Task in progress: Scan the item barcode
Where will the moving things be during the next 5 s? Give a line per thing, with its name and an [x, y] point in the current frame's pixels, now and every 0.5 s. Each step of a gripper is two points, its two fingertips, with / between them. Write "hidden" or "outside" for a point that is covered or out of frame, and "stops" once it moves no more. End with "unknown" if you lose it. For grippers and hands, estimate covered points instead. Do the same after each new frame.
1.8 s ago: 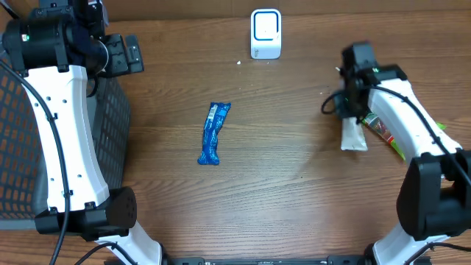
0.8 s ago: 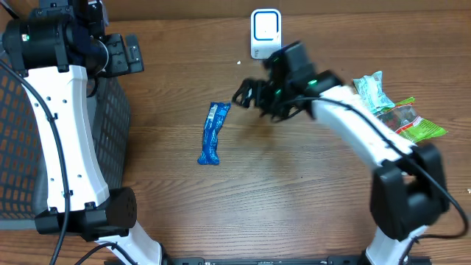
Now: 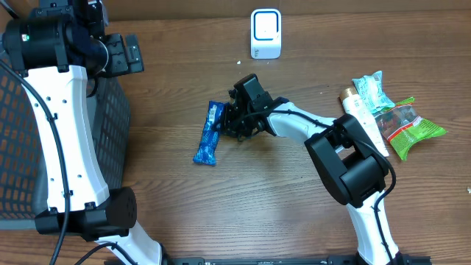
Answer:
blue snack packet: [210, 132] [240, 116] [265, 89] [277, 62] [285, 35] [282, 16] [279, 15] [274, 37] [294, 75] [357, 120] [388, 138]
robot's right gripper: [215, 129]/[217, 130] [245, 113]/[245, 113] [263, 97]/[263, 97] [283, 43]/[283, 43] [294, 13]/[294, 13] [282, 4]/[282, 4] [280, 16]/[280, 16] [274, 21]/[274, 21] [266, 82]/[266, 82] [370, 106]/[387, 104] [328, 95]/[366, 88]

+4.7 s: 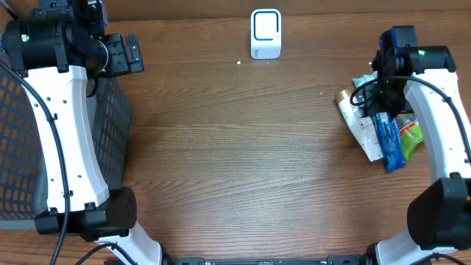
robot's left gripper: [95, 71]/[139, 61] [95, 71]/[139, 61] [95, 71]/[139, 61] [94, 71]/[139, 61] [94, 71]/[139, 61] [94, 71]/[139, 61] [117, 83]/[162, 81] [134, 146]/[176, 150] [140, 151]/[180, 158] stops
robot's right gripper: [362, 111]/[399, 108] [325, 111]/[358, 97] [347, 73]/[395, 55] [340, 144]/[381, 133] [336, 154]/[375, 145] stops

